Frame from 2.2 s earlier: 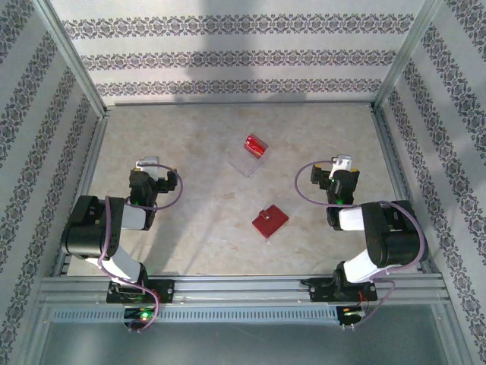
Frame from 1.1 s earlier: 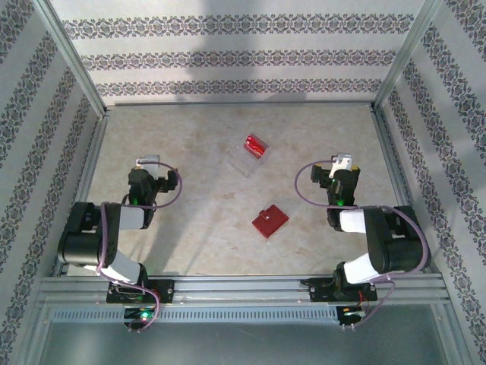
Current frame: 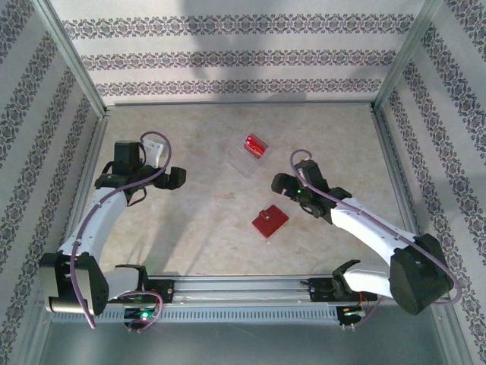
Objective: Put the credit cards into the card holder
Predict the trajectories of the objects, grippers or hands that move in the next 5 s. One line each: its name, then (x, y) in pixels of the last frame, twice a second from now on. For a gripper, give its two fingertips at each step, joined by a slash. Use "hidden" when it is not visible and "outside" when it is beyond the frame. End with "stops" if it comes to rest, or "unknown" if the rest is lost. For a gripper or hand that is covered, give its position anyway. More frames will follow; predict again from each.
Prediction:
clear plastic card stand: (248, 156) (248, 156) (248, 156) (248, 156) (248, 156) (257, 160) (279, 175) (293, 185) stops
red credit cards: (255, 146) (255, 146) (255, 146) (255, 146) (255, 146) (261, 149) (286, 164) (301, 174) stops
robot's right gripper: (278, 182)/(299, 191) (276, 193)/(296, 202) (257, 161)/(270, 169) (258, 153)/(266, 159) (261, 157)/(265, 160) (272, 160)/(272, 160) (301, 178)/(301, 178) (310, 187)/(310, 188) (299, 187)/(310, 196) (262, 194)/(286, 198) (263, 207)/(286, 210)

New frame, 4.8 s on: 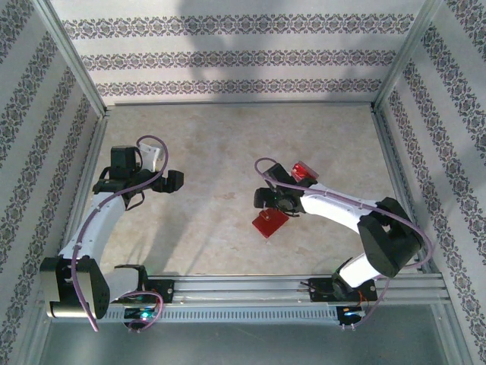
red card holder: (270, 221) (261, 223) (252, 224) (244, 224) (236, 224) (229, 226) (223, 226) (222, 226) (222, 225) (224, 224) (226, 218)
robot's left gripper: (159, 171)/(182, 177) (158, 171)/(181, 176) (158, 171)/(180, 176) (158, 171)/(181, 176) (159, 171)/(181, 176) (169, 183)/(186, 178) (194, 218)/(205, 212) (204, 219)/(215, 214) (209, 221)/(219, 217) (216, 218)/(221, 216) (219, 209)/(219, 209)
robot's right gripper: (261, 201)/(284, 204) (259, 211)/(281, 215) (233, 227)/(255, 231) (237, 212)/(258, 214) (239, 218)/(255, 219) (235, 227)/(244, 228) (232, 232)/(236, 233) (233, 228)/(238, 230) (231, 222)/(234, 223) (233, 222)/(236, 223) (232, 214)/(238, 215)

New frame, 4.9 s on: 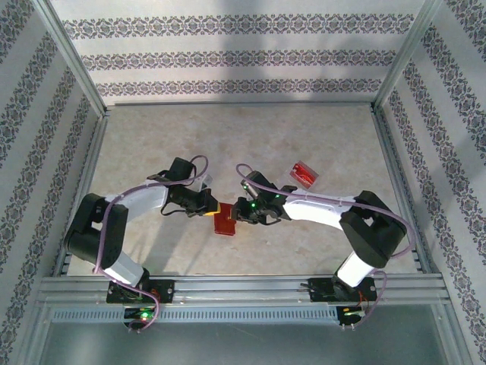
robot's left gripper: (219, 212)/(219, 212) (219, 207)/(220, 207) (221, 207)/(221, 207) (221, 208)/(221, 207) (222, 208)/(222, 208) (225, 212)/(226, 212) (223, 209)/(236, 209) (201, 191)/(220, 196) (192, 187)/(213, 195) (192, 187)/(213, 196) (208, 202)/(220, 217)
robot's right gripper: (233, 217)/(238, 218) (225, 206)/(232, 207) (226, 212)/(233, 213) (231, 213)/(233, 213) (248, 216)/(250, 216) (248, 211)/(257, 213) (241, 212)/(245, 213) (225, 209)/(225, 209) (228, 213)/(229, 213) (246, 216)/(246, 216) (256, 221)/(256, 221)

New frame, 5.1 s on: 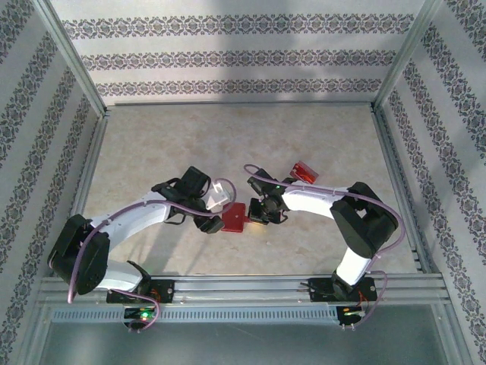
red card holder: (233, 217) (231, 215) (232, 212) (234, 211) (235, 211) (236, 211) (237, 210) (239, 208) (241, 206) (245, 203) (245, 202)
robot's left gripper: (211, 208)/(220, 224) (224, 215)/(226, 231) (223, 222)/(223, 224) (223, 222)/(223, 222) (225, 214)/(223, 229) (228, 216)/(225, 228) (230, 217)/(229, 219) (230, 211)/(229, 218) (232, 209)/(229, 219) (232, 210)/(232, 210) (233, 209)/(233, 209)

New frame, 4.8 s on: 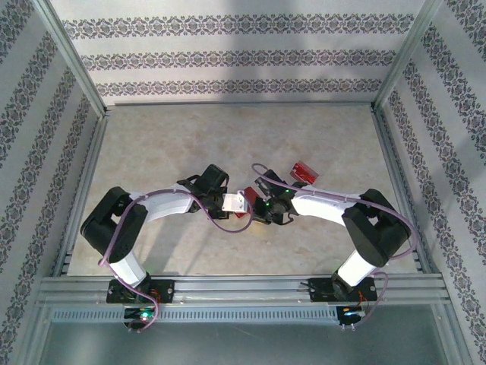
red card holder: (245, 202) (245, 202) (244, 202) (244, 202) (247, 201) (254, 201) (257, 203) (254, 205) (250, 206) (239, 205) (230, 205)
robot's left gripper: (233, 209)/(233, 210) (233, 201)/(233, 213) (232, 193)/(229, 205) (233, 196)/(226, 208) (232, 198)/(230, 203) (237, 197)/(237, 197) (239, 196)/(239, 196) (238, 205)/(238, 205) (234, 214)/(238, 223) (217, 192)/(228, 210) (193, 184)/(203, 190)
robot's right gripper: (255, 219)/(256, 219) (258, 215)/(258, 215) (257, 218)/(258, 218) (257, 218)/(257, 218) (257, 218)/(257, 218) (257, 218)/(257, 218) (263, 210)/(263, 210) (263, 209)/(263, 210) (250, 207)/(250, 207) (234, 203)/(234, 203) (222, 208)/(222, 208)

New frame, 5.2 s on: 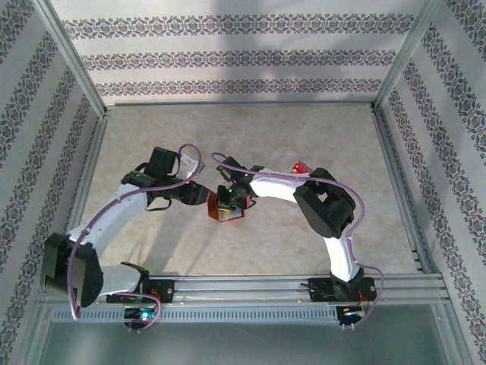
red card holder: (226, 205) (227, 209) (230, 213) stops
robot's left gripper: (202, 193)/(209, 196) (211, 203)/(214, 203) (213, 208)/(217, 209) (217, 209)/(221, 211) (228, 212)/(233, 214) (229, 212)/(237, 214) (230, 214)/(235, 216) (230, 215)/(234, 216) (230, 215)/(234, 215) (227, 213)/(233, 214) (218, 193)/(225, 195)
robot's right gripper: (221, 208)/(221, 208) (222, 209)/(222, 209) (237, 211)/(237, 211) (248, 214)/(248, 214) (242, 215)/(242, 216) (242, 215)/(242, 215) (243, 215)/(243, 215) (248, 211)/(252, 213) (246, 215)/(250, 217) (239, 213)/(243, 215) (229, 210)/(232, 211)

